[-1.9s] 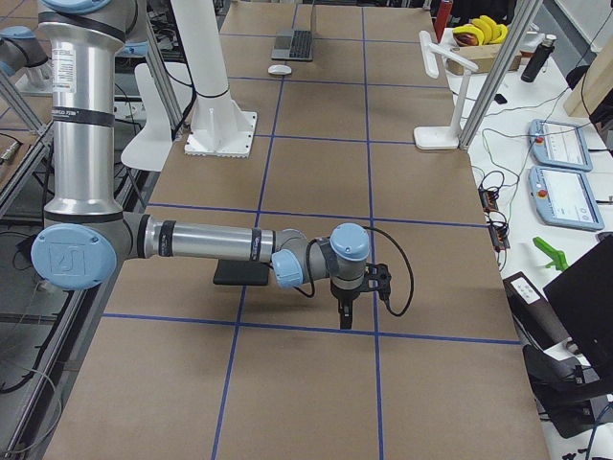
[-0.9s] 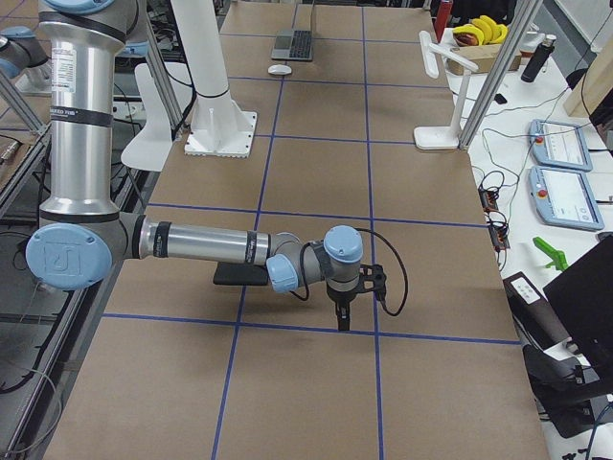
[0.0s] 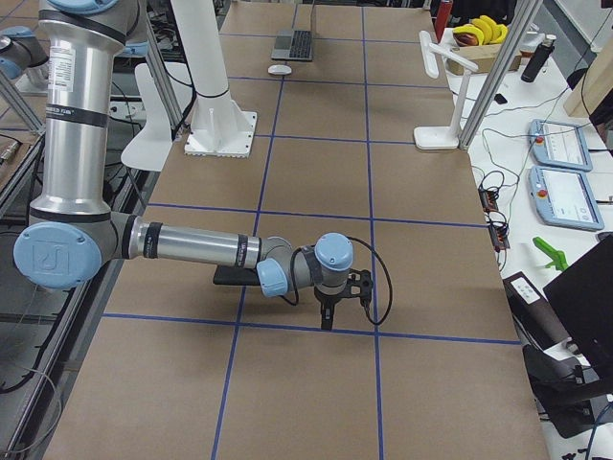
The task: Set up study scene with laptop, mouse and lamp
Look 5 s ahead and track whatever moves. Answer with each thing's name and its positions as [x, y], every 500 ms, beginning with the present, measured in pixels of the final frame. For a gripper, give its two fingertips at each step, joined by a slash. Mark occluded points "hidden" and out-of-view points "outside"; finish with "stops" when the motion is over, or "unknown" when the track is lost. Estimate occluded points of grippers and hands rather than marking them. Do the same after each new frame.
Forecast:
robot's left gripper: outside outside outside outside outside outside outside [305, 5]/[321, 6] [305, 9]/[321, 10] [313, 12]/[317, 12] [315, 11]/[316, 11]
robot's right gripper: [328, 295]/[326, 325] [325, 287]/[326, 315] [321, 285]/[322, 313] [317, 285]/[319, 314] [314, 287]/[316, 315] [312, 288]/[314, 317] [309, 289]/[312, 318] stops

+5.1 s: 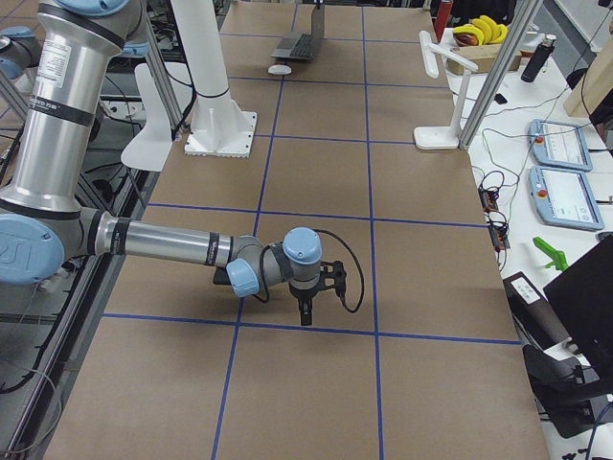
grey laptop: [301, 41] [313, 42] [329, 49] [335, 64] [341, 80] [344, 99] [351, 115] [364, 122] [376, 128] [382, 128] [384, 129]
robot's left gripper: [316, 10]/[317, 10] [327, 7]/[328, 7] [346, 2]/[347, 2] [359, 7]/[360, 7] [364, 31]/[365, 31] [365, 56]/[366, 56] [378, 75]/[379, 75] [392, 86]/[394, 86] [396, 97]/[397, 97] [401, 101]/[402, 100] [402, 100]/[403, 100]
robot's right gripper: [305, 292]/[307, 321] [303, 293]/[304, 323] [297, 297]/[298, 326] [287, 300]/[287, 330] [285, 303]/[284, 333] [284, 304]/[283, 334] [282, 308]/[281, 338] [280, 314]/[278, 344] stops

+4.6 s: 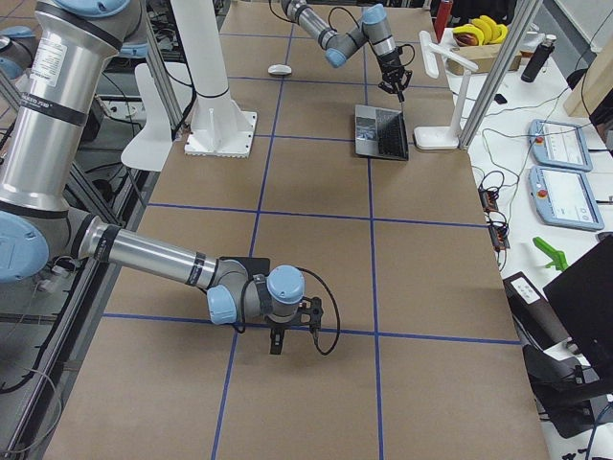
robot's left gripper: [401, 101]/[403, 100] [402, 100]/[403, 99] [389, 93]/[408, 85] [375, 72]/[395, 66] [369, 57]/[386, 54] [367, 56]/[382, 53] stops
robot's right gripper: [278, 317]/[276, 348] [279, 317]/[277, 348] [280, 317]/[277, 348] [279, 308]/[276, 339] [276, 293]/[270, 322] [264, 291]/[256, 320] [258, 276]/[253, 305] [259, 266]/[254, 294] [261, 262]/[255, 289] stops

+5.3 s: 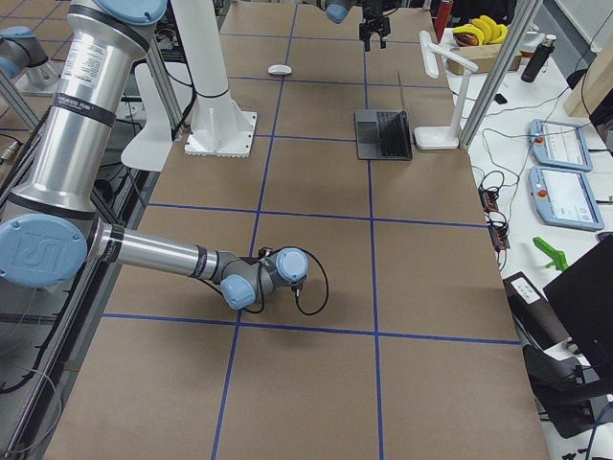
black mouse pad: [241, 271] [243, 268] [245, 265] [246, 261] [260, 240] [286, 223] [313, 207] [341, 190] [352, 188] [363, 186] [374, 182]
robot's left gripper: [367, 52]/[381, 49] [367, 51]/[382, 48] [368, 51]/[382, 48] [371, 43]/[385, 40] [381, 25]/[392, 23] [378, 21]/[386, 22] [361, 32]/[365, 37] [344, 45]/[347, 51] [327, 51]/[329, 59] [312, 57]/[312, 65] [300, 63]/[299, 72]
robot's right gripper: [257, 264]/[252, 287] [255, 268]/[252, 284] [254, 275]/[253, 276] [261, 258]/[261, 258] [278, 236]/[278, 236] [303, 216]/[302, 216] [327, 193]/[326, 194] [347, 179]/[347, 180] [360, 173]/[360, 173] [371, 174]/[371, 175] [379, 172]/[379, 172]

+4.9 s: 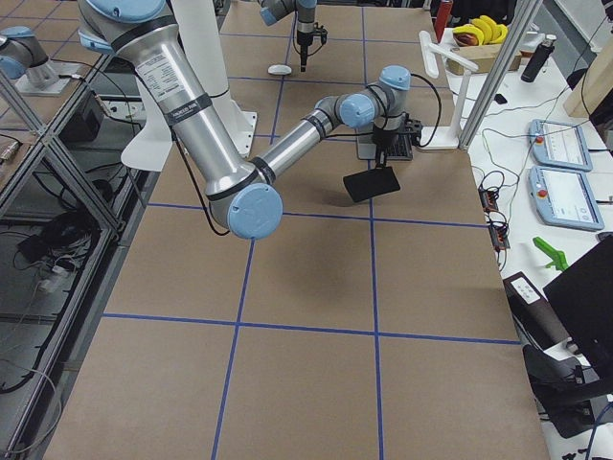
black mouse pad: [372, 184] [380, 177] [389, 167] [394, 156] [392, 159] [387, 181] stops
robot's left gripper: [302, 63]/[302, 72] [294, 61]/[292, 70] [290, 58]/[288, 67] [288, 56]/[286, 65] [288, 56]/[286, 65] [288, 56]/[286, 65] [283, 61]/[281, 71] [281, 64]/[278, 74] [281, 66]/[279, 75] stops
robot's right gripper: [377, 173]/[377, 173] [385, 168]/[385, 168] [395, 156]/[395, 156] [400, 143]/[400, 144] [400, 142]/[400, 145] [400, 135]/[400, 150] [396, 142]/[396, 159] [394, 146]/[394, 162] [394, 146]/[394, 162] [398, 158]/[400, 177] [394, 202]/[400, 224]

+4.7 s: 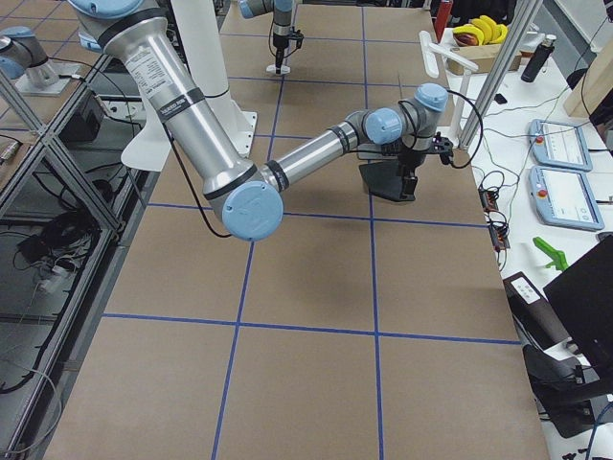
white computer mouse: [278, 69] [287, 76] [296, 82] [310, 88] [323, 94] [340, 108] [357, 122] [369, 130] [376, 140] [376, 152] [375, 164]
robot's left gripper: [279, 69]/[278, 74] [285, 74]/[284, 80] [297, 81]/[296, 87] [308, 85]/[308, 91] [324, 92]/[324, 98] [339, 105]/[340, 111] [357, 120]/[360, 126] [373, 129]/[377, 135] [377, 133]/[381, 139] [377, 130]/[383, 138] [367, 120]/[372, 128]
robot's right gripper: [398, 177]/[402, 198] [389, 226]/[396, 251] [370, 270]/[378, 299] [351, 294]/[361, 326] [339, 313]/[350, 345] [333, 323]/[342, 356] [332, 324]/[341, 357] [334, 323]/[344, 355] [334, 322]/[344, 355] [335, 320]/[344, 352] [336, 317]/[345, 350]

